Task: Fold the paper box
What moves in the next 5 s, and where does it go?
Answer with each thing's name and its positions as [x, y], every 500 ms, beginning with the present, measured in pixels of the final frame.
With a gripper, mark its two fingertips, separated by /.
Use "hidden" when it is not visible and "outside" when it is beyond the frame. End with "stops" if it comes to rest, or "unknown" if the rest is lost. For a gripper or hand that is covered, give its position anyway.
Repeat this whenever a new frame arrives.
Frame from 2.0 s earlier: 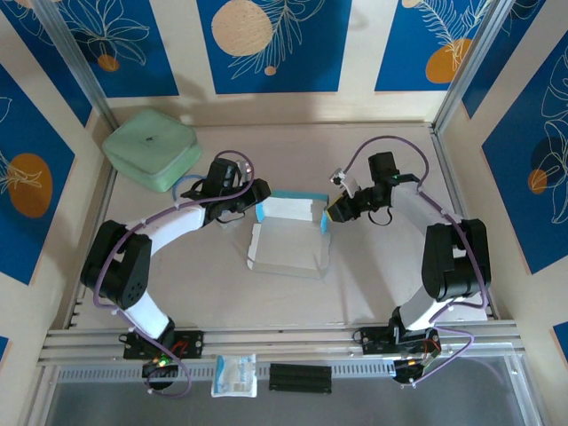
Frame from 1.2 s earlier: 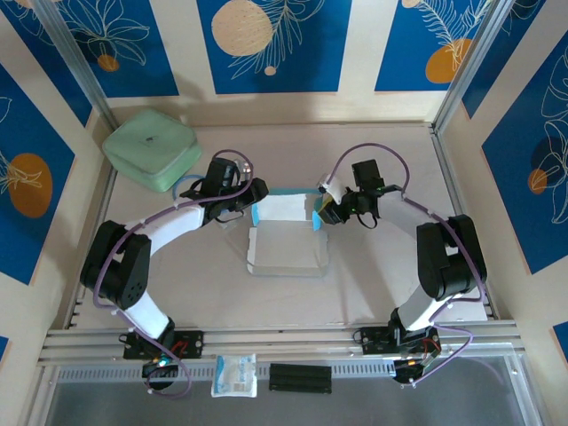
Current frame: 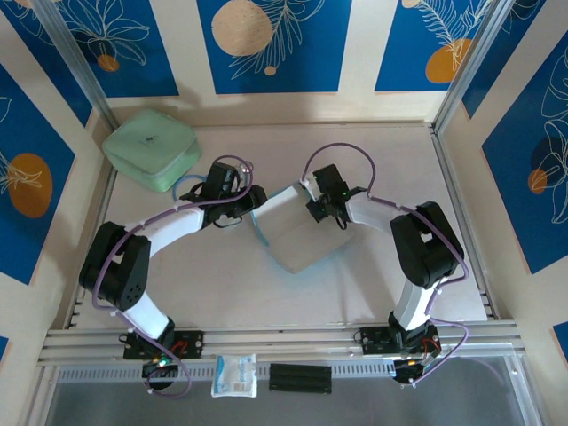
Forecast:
blue and white paper box: [301, 226] [304, 226] [310, 238] [310, 254] [308, 256] [306, 257] [304, 258] [303, 259] [303, 260] [303, 260] [301, 256]
robot's left gripper: [252, 206]/[265, 199] [251, 207]/[264, 201] [230, 200]/[255, 193] [219, 206]/[246, 205] [221, 208]/[248, 206] [222, 208]/[249, 206] [236, 215]/[258, 213] [254, 217]/[271, 216] [256, 251]/[272, 255] [266, 268]/[268, 269] [267, 231]/[267, 231]
robot's right gripper: [317, 204]/[318, 204] [312, 201]/[313, 200] [322, 218]/[322, 218] [317, 235]/[318, 230] [315, 238]/[317, 229] [307, 231]/[309, 222] [308, 229]/[309, 224] [304, 229]/[306, 223] [303, 211]/[306, 205] [305, 197]/[309, 190] [322, 175]/[330, 170]

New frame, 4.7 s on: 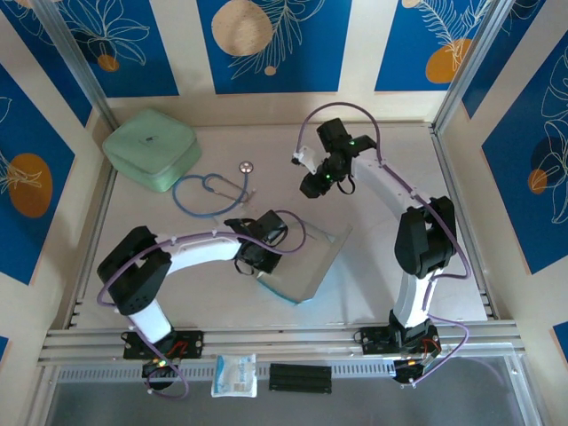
blue and white paper box: [303, 260] [299, 253] [289, 256] [288, 255] [287, 255] [286, 254] [287, 253] [294, 250] [303, 247] [317, 248] [326, 253]
robot's left gripper: [268, 263]/[268, 263] [267, 217]/[267, 217] [270, 210]/[270, 210] [270, 209]/[270, 209] [271, 209]/[271, 209] [271, 210]/[271, 210] [270, 211]/[270, 211] [270, 212]/[270, 212] [271, 213]/[271, 213] [271, 203]/[277, 219] [241, 195]/[262, 215]
robot's right gripper: [306, 191]/[311, 185] [328, 186]/[335, 182] [334, 208]/[337, 205] [336, 224]/[338, 221] [328, 229]/[330, 226] [322, 231]/[325, 227] [316, 229]/[321, 224] [318, 222]/[322, 220] [322, 216]/[323, 215] [320, 213]/[321, 212] [327, 227]/[327, 226]

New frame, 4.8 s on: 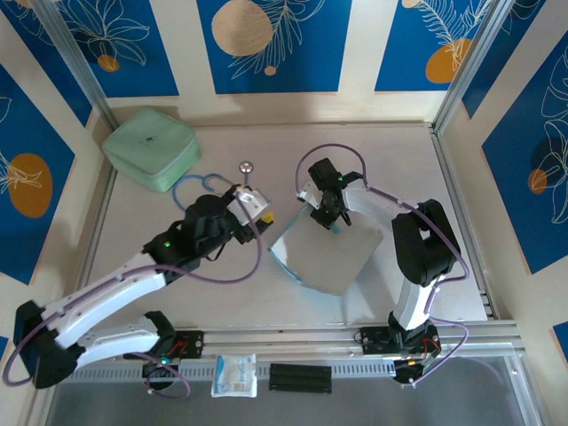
blue and white paper box: [326, 248] [328, 259] [324, 260] [328, 264] [328, 264] [327, 259] [325, 235] [324, 218] [328, 229] [325, 234] [324, 224]
robot's left gripper: [252, 192]/[270, 213] [239, 209]/[259, 227] [231, 212]/[254, 229] [229, 214]/[252, 230] [231, 213]/[254, 230] [233, 214]/[256, 231] [233, 214]/[256, 231] [233, 214]/[256, 231] [233, 213]/[257, 231] [244, 213]/[266, 231] [240, 211]/[263, 227]
robot's right gripper: [325, 217]/[325, 216] [321, 235]/[321, 234] [320, 237]/[320, 232] [317, 241]/[319, 225] [312, 237]/[315, 221] [315, 242]/[316, 235] [316, 240]/[317, 235] [314, 239]/[315, 233] [303, 216]/[307, 206] [287, 212]/[300, 197] [251, 163]/[277, 160]

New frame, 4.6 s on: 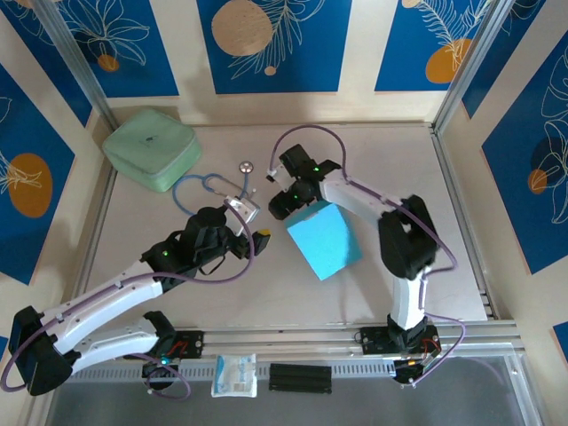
blue and white paper box: [324, 235] [324, 221] [340, 238] [363, 274] [363, 274] [363, 274] [330, 257] [299, 242] [287, 239] [288, 244] [288, 244]
robot's left gripper: [244, 213]/[267, 230] [238, 211]/[262, 226] [248, 215]/[269, 232] [258, 218]/[277, 238] [265, 214]/[281, 237] [263, 214]/[281, 235] [235, 203]/[260, 218] [210, 203]/[238, 215] [212, 207]/[238, 221] [230, 200]/[254, 214] [233, 215]/[253, 227]
robot's right gripper: [279, 210]/[295, 196] [251, 159]/[275, 156] [282, 235]/[305, 227] [282, 187]/[308, 181] [363, 211]/[397, 222] [370, 240]/[388, 244] [345, 221]/[345, 221] [285, 205]/[285, 204] [274, 205]/[275, 183] [321, 191]/[339, 176] [316, 217]/[331, 204]

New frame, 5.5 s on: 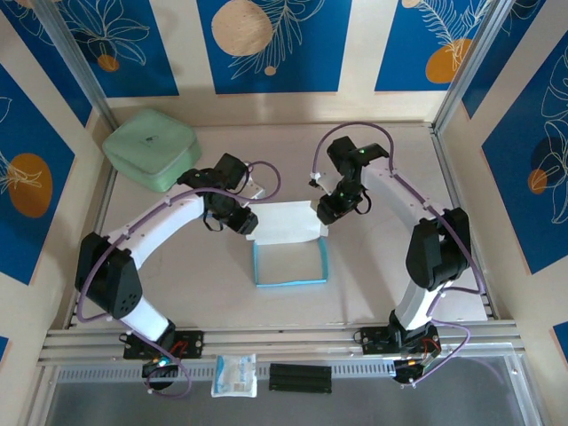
blue and white paper box: [288, 244] [287, 243] [286, 242] [285, 238] [287, 226] [288, 214] [289, 209] [289, 209] [287, 207] [284, 211] [282, 215]
robot's left gripper: [241, 221]/[251, 227] [242, 223]/[253, 230] [246, 220]/[253, 227] [246, 209]/[247, 209] [252, 191]/[253, 191] [254, 192]/[254, 192] [254, 194]/[255, 194] [258, 203]/[260, 202] [260, 213]/[264, 212] [250, 235]/[266, 231] [231, 230]/[248, 224]
robot's right gripper: [326, 221]/[334, 216] [326, 221]/[331, 219] [327, 220]/[330, 219] [325, 213]/[325, 212] [323, 189]/[323, 189] [320, 185]/[320, 185] [318, 185]/[318, 185] [321, 194]/[322, 194] [322, 201]/[322, 201] [322, 220]/[322, 220] [321, 226]/[321, 225]

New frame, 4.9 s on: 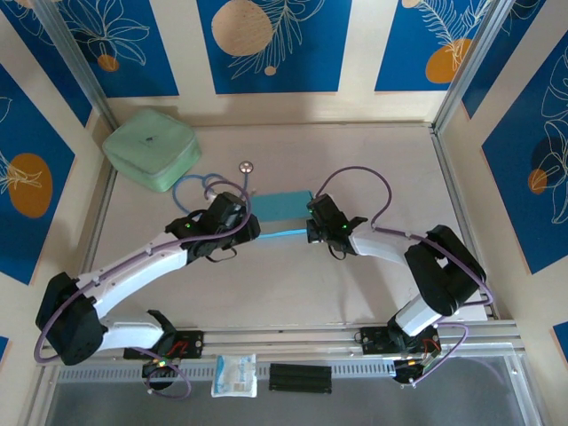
robot's left gripper: [235, 231]/[253, 226] [236, 215]/[254, 208] [235, 188]/[253, 182] [240, 194]/[257, 191] [253, 201]/[264, 199] [255, 209]/[263, 207] [247, 207]/[259, 205] [248, 212]/[261, 211] [249, 218]/[260, 217] [241, 212]/[258, 211] [245, 218]/[258, 217]
robot's right gripper: [319, 225]/[319, 225] [323, 229]/[335, 227] [345, 195]/[362, 197] [326, 190]/[339, 196] [315, 201]/[324, 204] [313, 207]/[318, 209] [315, 214]/[320, 216] [317, 210]/[323, 211] [316, 215]/[323, 216] [315, 204]/[331, 206] [316, 217]/[329, 219]

